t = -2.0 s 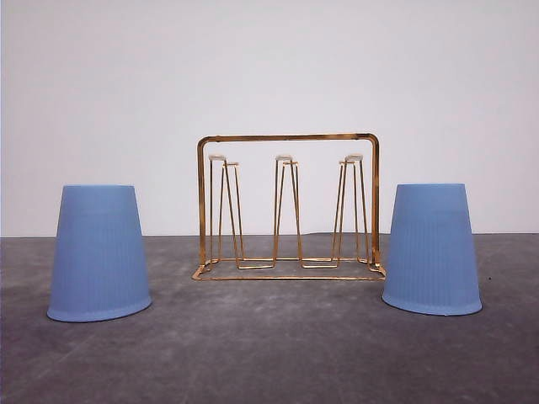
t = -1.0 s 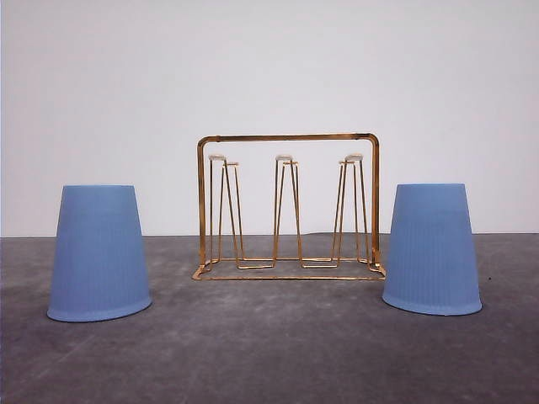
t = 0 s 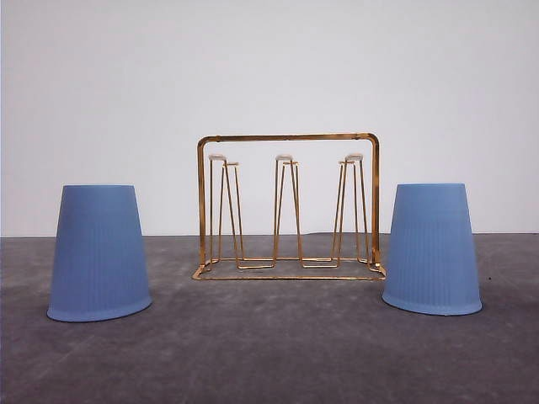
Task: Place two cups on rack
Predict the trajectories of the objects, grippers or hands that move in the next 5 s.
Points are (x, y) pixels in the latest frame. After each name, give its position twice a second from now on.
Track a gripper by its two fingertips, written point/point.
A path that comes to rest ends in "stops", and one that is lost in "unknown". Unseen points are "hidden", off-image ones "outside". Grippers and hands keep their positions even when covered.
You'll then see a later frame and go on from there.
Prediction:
blue ribbed cup: (99, 253) (99, 253) (99, 253) (99, 253) (116, 210) (159, 103) (196, 132) (217, 189) (220, 199) stops
blue ribbed cup: (432, 250) (432, 250) (432, 250) (432, 250) (432, 250) (432, 250) (432, 250) (432, 250) (432, 250) (431, 243) (409, 163)
robot's left gripper: outside outside/(6, 139) (28, 144)/(79, 125) (103, 202)/(149, 186) (117, 225)/(146, 216) (160, 96)/(184, 83) (192, 95)/(215, 85) (209, 158)/(245, 144) (191, 74)/(227, 55) (96, 106)/(140, 97) (41, 166)/(92, 156)
robot's right gripper: outside (535, 142)/outside (497, 136)/outside (480, 140)/outside (480, 140)/outside (480, 140)/outside (480, 140)/outside (473, 136)/(533, 156) (402, 151)/(454, 172) (391, 232)/(428, 242) (370, 139)/(397, 152)

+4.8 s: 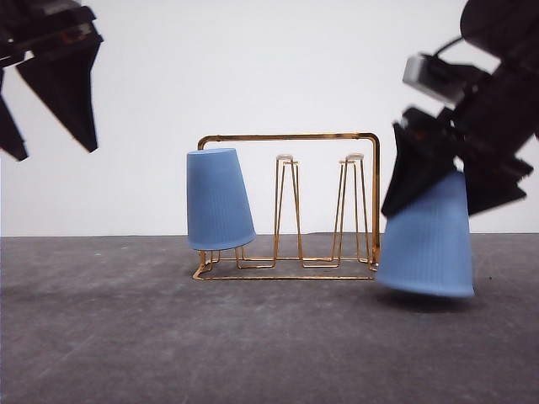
blue ribbed cup: (427, 233) (382, 58) (359, 157) (358, 178) (357, 199) stops
robot's left gripper: (46, 165)/(96, 156) (50, 159)/(100, 150) (50, 159)/(101, 150) (60, 151)/(109, 141) (19, 145)/(67, 133) (19, 145)/(39, 141) (29, 142)/(31, 142) (21, 130)/(22, 130) outside outside outside
robot's right gripper: (384, 218)/(413, 228) (349, 45)/(374, 60) (327, 142)/(352, 150) (317, 150)/(360, 163) (430, 40)/(477, 49) (519, 101)/outside (533, 104)/(534, 104) stops

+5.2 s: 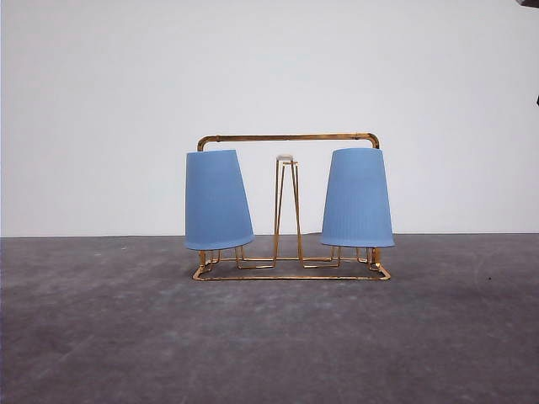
robot's right gripper: (533, 103)/(534, 103) outside outside outside outside stops

